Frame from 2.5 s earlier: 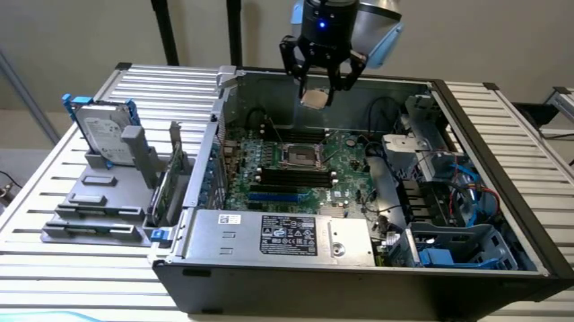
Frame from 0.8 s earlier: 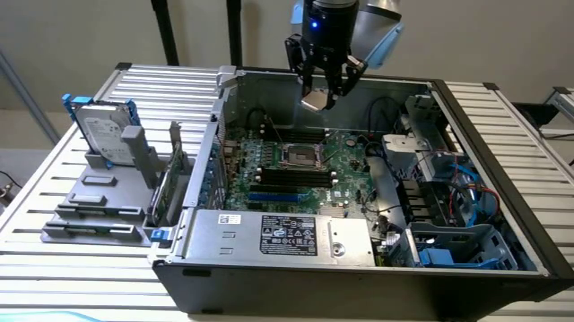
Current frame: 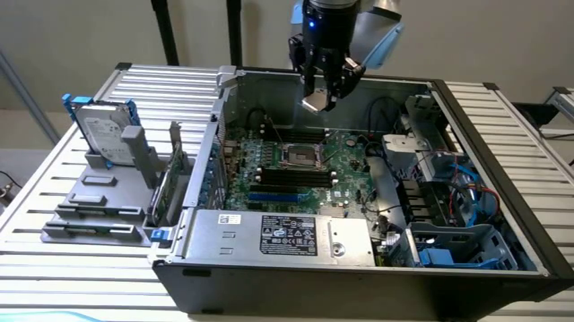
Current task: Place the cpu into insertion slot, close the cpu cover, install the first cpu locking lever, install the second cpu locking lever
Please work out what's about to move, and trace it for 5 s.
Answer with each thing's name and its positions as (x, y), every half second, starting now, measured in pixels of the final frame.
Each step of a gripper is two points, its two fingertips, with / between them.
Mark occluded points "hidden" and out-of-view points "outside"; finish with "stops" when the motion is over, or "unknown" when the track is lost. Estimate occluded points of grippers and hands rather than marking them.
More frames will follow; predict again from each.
gripper: (328, 109)/(309, 98) (327, 110)/(310, 98) (327, 111)/(312, 99) (327, 112)/(313, 99) (326, 113)/(314, 100) (326, 114)/(316, 100) (325, 115)/(317, 101) (324, 116)/(317, 102) (322, 117)/(317, 102) stops

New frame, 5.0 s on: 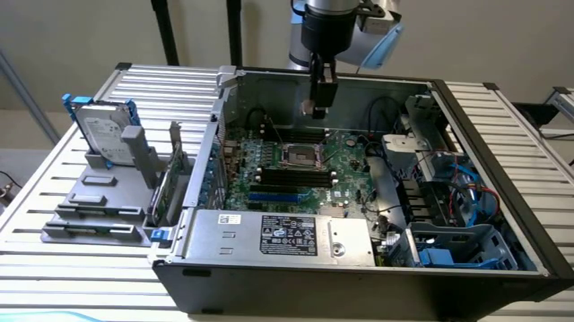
silver CPU chip: (315, 108) (314, 110) (314, 112) (313, 115) (312, 119) (311, 122) (311, 126) (310, 129) (309, 133) (308, 136) (307, 139)
gripper: (317, 118)/(315, 104) (316, 120)/(314, 105) (316, 123)/(314, 108) (315, 127)/(313, 112) (314, 131)/(313, 116) (313, 133)/(312, 119) (312, 136)/(311, 121) (311, 139)/(310, 124) (311, 143)/(309, 128) (310, 148)/(309, 132) (310, 151)/(309, 135)

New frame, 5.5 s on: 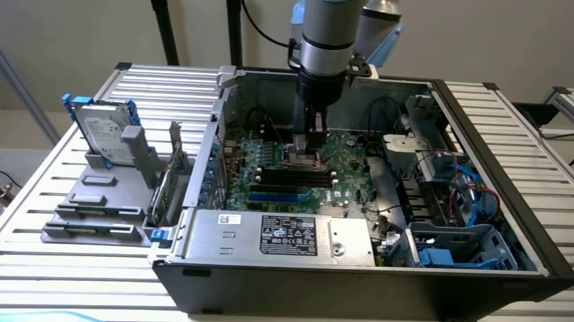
silver CPU chip: (307, 142) (306, 145) (305, 147) (305, 150) (304, 151) stops
gripper: (309, 155)/(308, 139) (307, 158)/(306, 142) (307, 159)/(305, 143) (306, 162)/(305, 146) (305, 165)/(304, 149) stops

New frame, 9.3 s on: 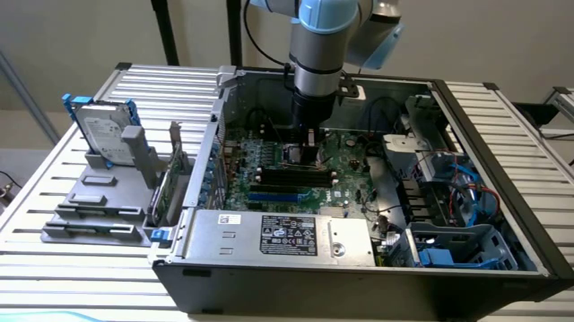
gripper: (303, 168)/(302, 153) (304, 169)/(302, 151) (304, 169)/(302, 151) (304, 169)/(303, 151) (304, 168)/(303, 151) (304, 168)/(303, 150) (304, 167)/(302, 149) (304, 167)/(303, 149) (304, 164)/(303, 147) (301, 160)/(300, 147) (292, 155)/(292, 150)

